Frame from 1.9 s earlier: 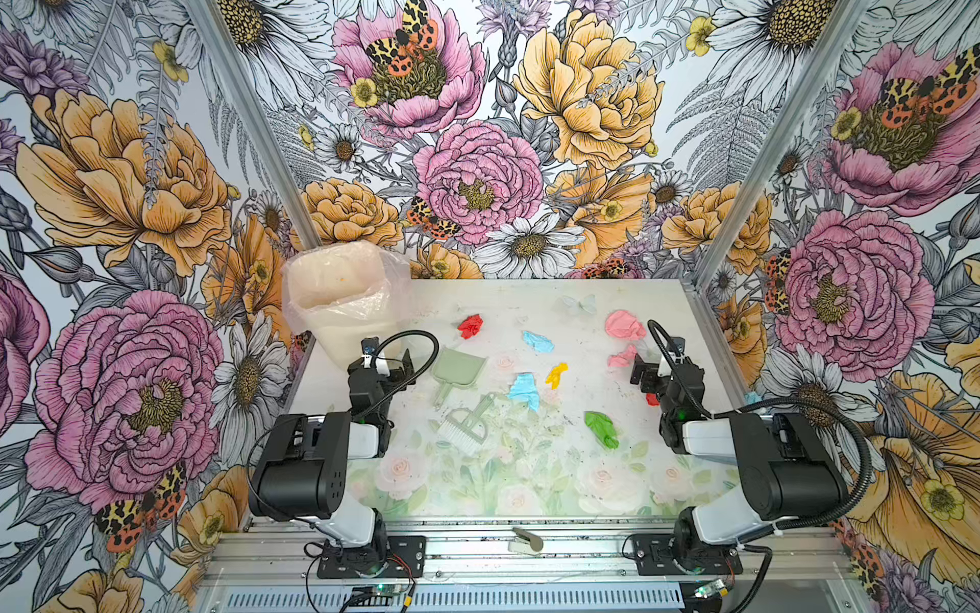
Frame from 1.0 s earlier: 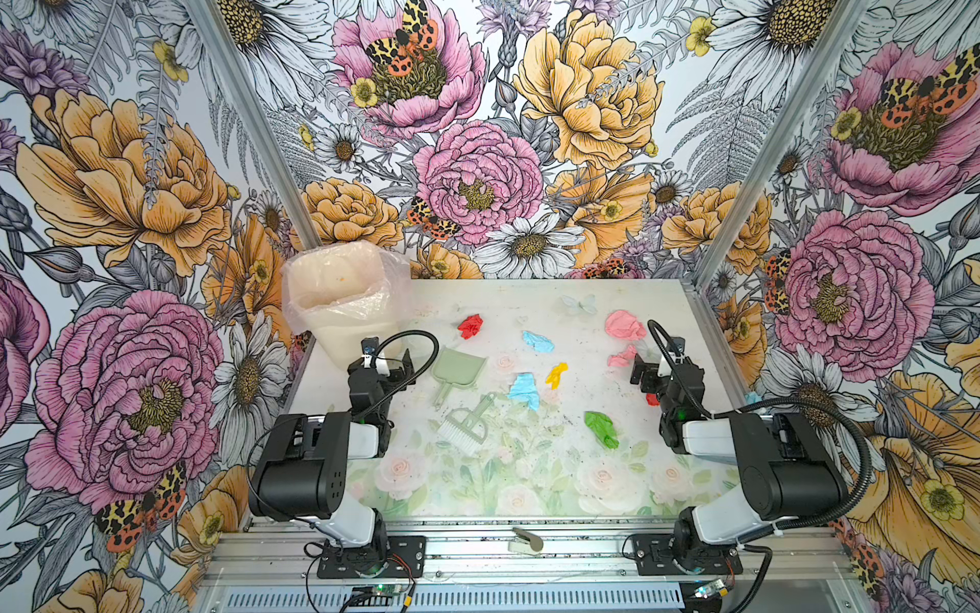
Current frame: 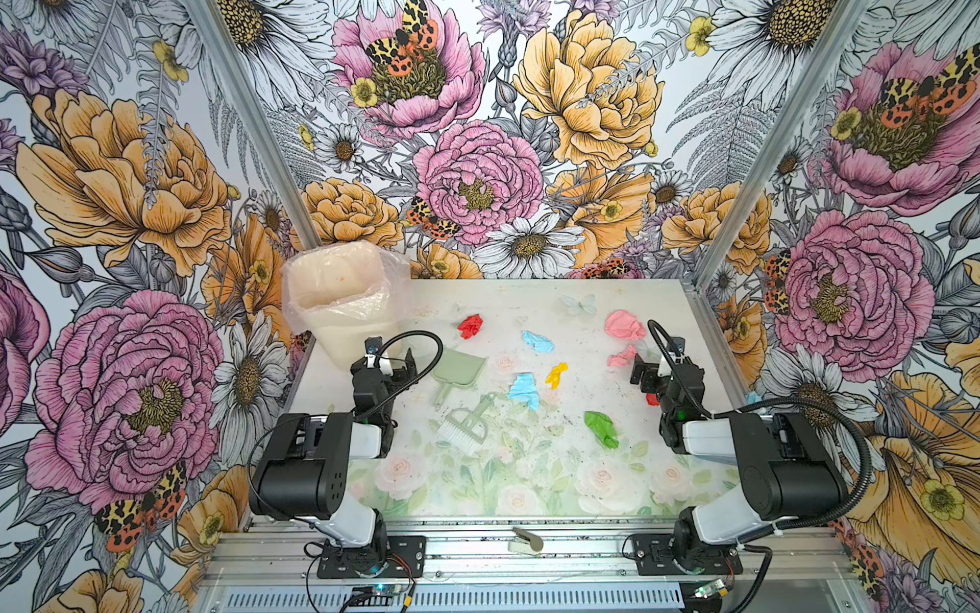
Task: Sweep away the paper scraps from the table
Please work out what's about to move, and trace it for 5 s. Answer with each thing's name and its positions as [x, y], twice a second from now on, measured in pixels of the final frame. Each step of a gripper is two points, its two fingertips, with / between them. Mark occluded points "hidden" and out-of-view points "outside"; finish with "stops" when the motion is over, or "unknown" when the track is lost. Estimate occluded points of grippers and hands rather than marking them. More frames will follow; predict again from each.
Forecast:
robot's left gripper: [374, 354]/[411, 351] [375, 355]/[413, 353] [376, 359]/[414, 358] [387, 349]/[428, 352] [410, 349]/[452, 357] [431, 382]/[470, 390] [446, 410]/[485, 420] [453, 414]/[491, 427] [454, 422]/[487, 435] [460, 418]/[485, 429] [461, 420]/[483, 429]
robot's right gripper: [638, 356]/[677, 359] [637, 361]/[675, 364] [642, 346]/[682, 349] [614, 341]/[652, 336] [583, 348]/[614, 335] [574, 364]/[599, 348] stops

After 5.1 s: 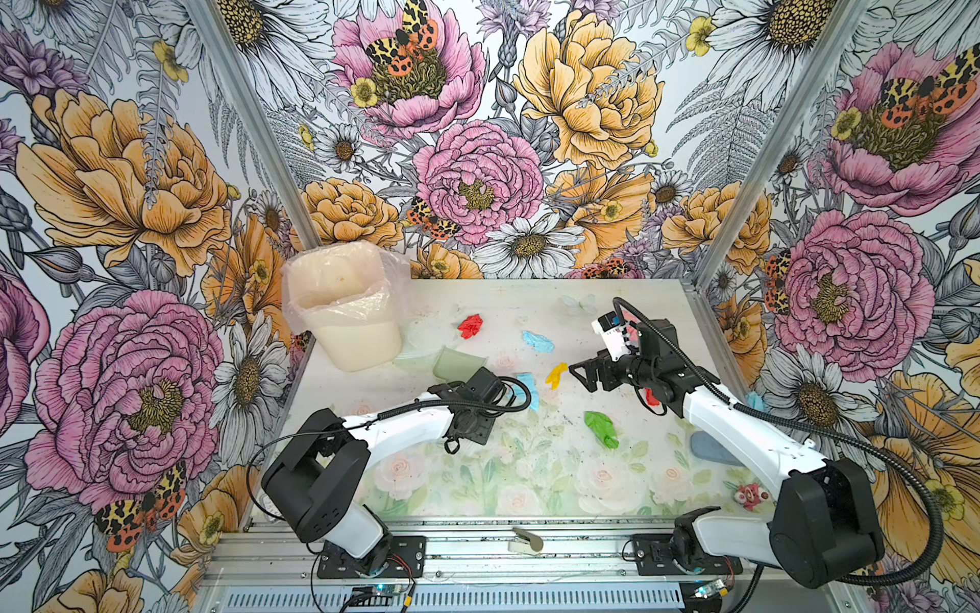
small green hand brush: hidden hidden hidden [467, 423] [467, 423] [467, 423] [467, 423] [470, 424] [473, 425] [484, 428] [492, 429]
robot's left gripper: [462, 421]/[484, 430] [463, 422]/[484, 430] [465, 421]/[485, 429] [460, 420]/[480, 428] [460, 422]/[479, 432] [462, 421]/[480, 431] [462, 420]/[480, 430] [467, 420]/[487, 431] [474, 419]/[495, 430] [481, 419]/[503, 429] [486, 417]/[508, 425]

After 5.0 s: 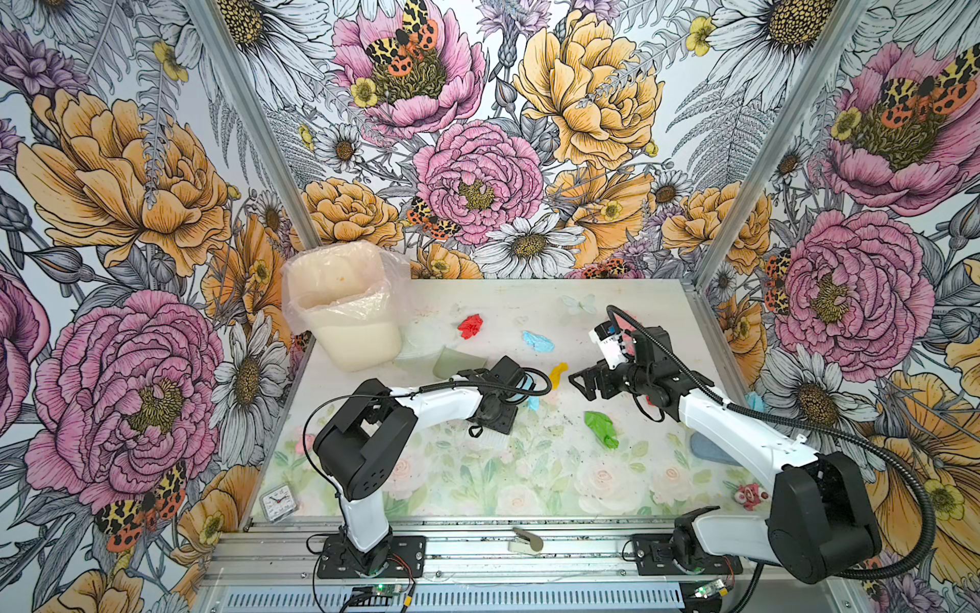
small green hand brush: [492, 429] [495, 429] [498, 429] [498, 431] [496, 435] [489, 441] [485, 439] [491, 428] [504, 417] [522, 412] [530, 411]
robot's left gripper: [486, 417]/[508, 425] [487, 417]/[507, 423] [496, 420]/[510, 424] [498, 421]/[508, 424] [498, 427]/[507, 429] [486, 441]/[495, 443] [483, 428]/[492, 430] [493, 418]/[501, 420] [508, 404]/[516, 406] [522, 395]/[529, 398] [533, 394]/[537, 397]
robot's right gripper: [570, 379]/[597, 365] [569, 380]/[596, 366] [568, 381]/[595, 367] [567, 381]/[594, 367] [567, 382]/[593, 368] [557, 379]/[578, 364] [551, 382]/[568, 366] [546, 381]/[558, 364] [541, 383]/[550, 365] [536, 374]/[543, 355] [537, 374]/[538, 355]

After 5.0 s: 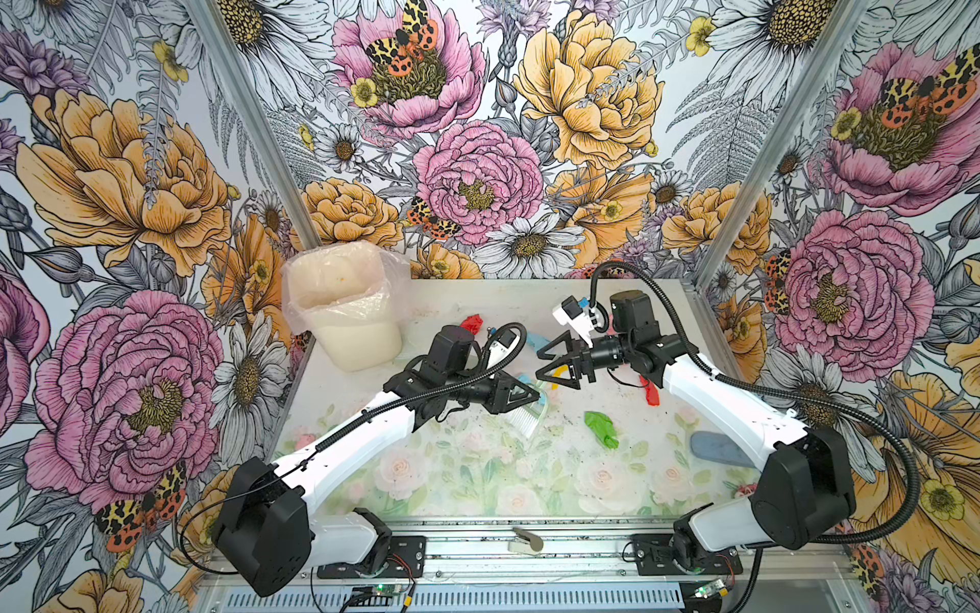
small green hand brush: [530, 411] [534, 408] [533, 405] [533, 405] [533, 405] [532, 405] [531, 406] [533, 403] [546, 379] [584, 353] [596, 347]
robot's left gripper: [533, 394]/[537, 397] [537, 390]/[540, 393] [536, 388]/[539, 391] [537, 388]/[539, 391] [535, 387]/[538, 390] [534, 388]/[537, 391] [535, 390]/[537, 394] [513, 374]/[525, 380] [465, 361]/[496, 364] [447, 390]/[484, 387] [438, 402]/[475, 397]
robot's right gripper: [537, 374]/[538, 355] [538, 375]/[537, 357] [536, 374]/[535, 360] [534, 374]/[533, 363] [533, 374]/[532, 364] [536, 376]/[536, 368] [538, 376]/[537, 373] [538, 372]/[538, 369] [555, 352]/[559, 348] [598, 335]/[606, 335] [609, 337]/[617, 338]

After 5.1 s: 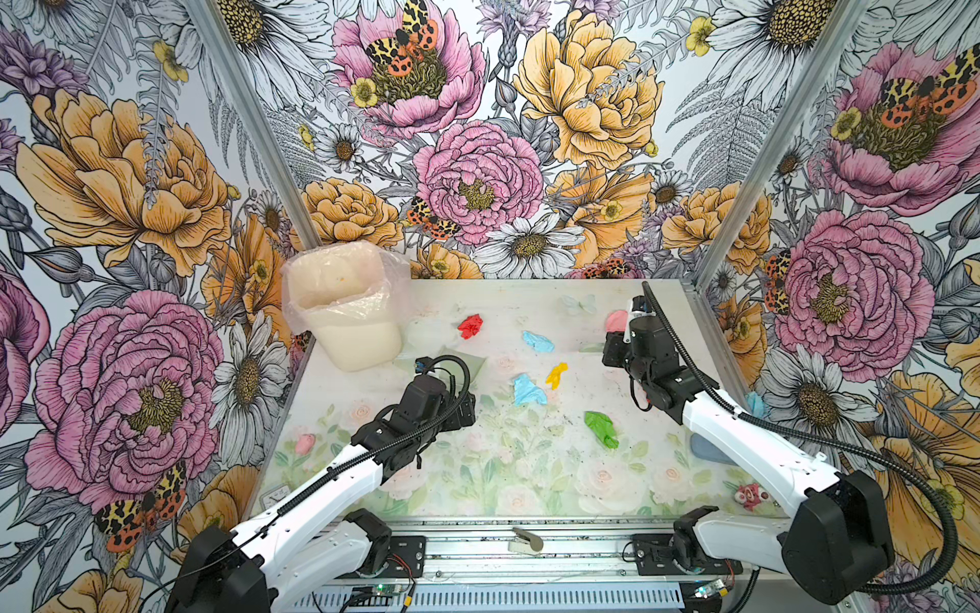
robot's left gripper: [436, 405]/[473, 399] [422, 403]/[460, 397] [428, 397]/[463, 393] [433, 398]/[467, 395] [439, 399]/[473, 397] [457, 395]/[489, 395] [450, 399]/[481, 393] [452, 398]/[473, 394] [455, 397]/[471, 395] stops

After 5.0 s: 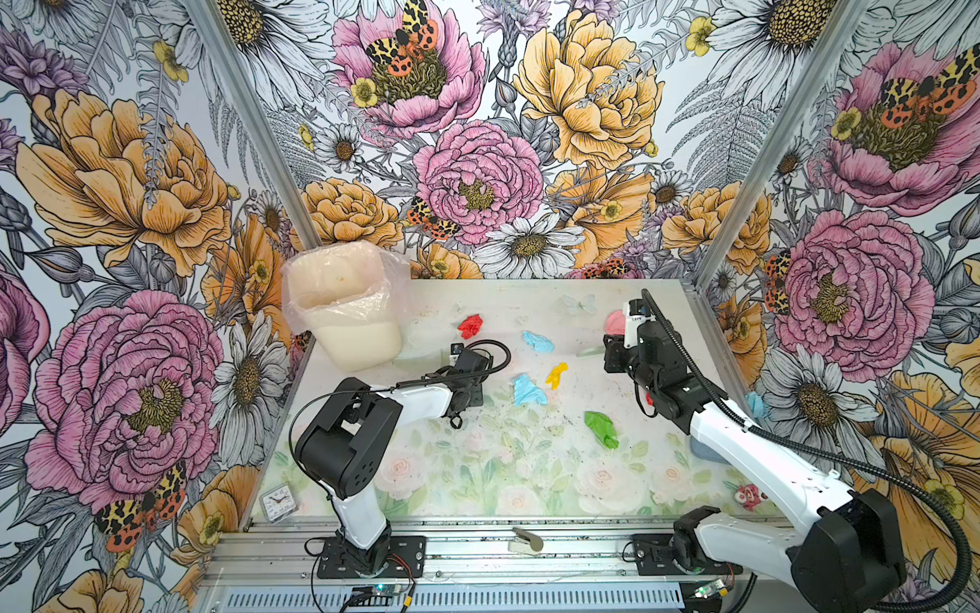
small green hand brush: [599, 349] [596, 344] [571, 310] [515, 294] [475, 303] [470, 314] [485, 337] [497, 344] [495, 338] stops
red paper scrap: [470, 325] [470, 325] [470, 325] [470, 325] [470, 325] [470, 329] [477, 349] [480, 353] [483, 351] stops
robot's left gripper: [459, 392]/[470, 391] [461, 392]/[468, 392] [462, 393]/[469, 392] [462, 397]/[469, 396] [462, 397]/[469, 396] [462, 397]/[469, 396] [463, 396]/[470, 395] [470, 399]/[476, 399] [472, 402]/[478, 402] stops
robot's right gripper: [606, 338]/[613, 338] [605, 338]/[612, 338] [585, 294]/[592, 294] [522, 284]/[529, 284] [487, 283]/[493, 283] [476, 299]/[482, 298] [485, 331]/[491, 329] [480, 345]/[486, 344] [481, 323]/[487, 323] [482, 322]/[488, 321] [492, 326]/[498, 325]

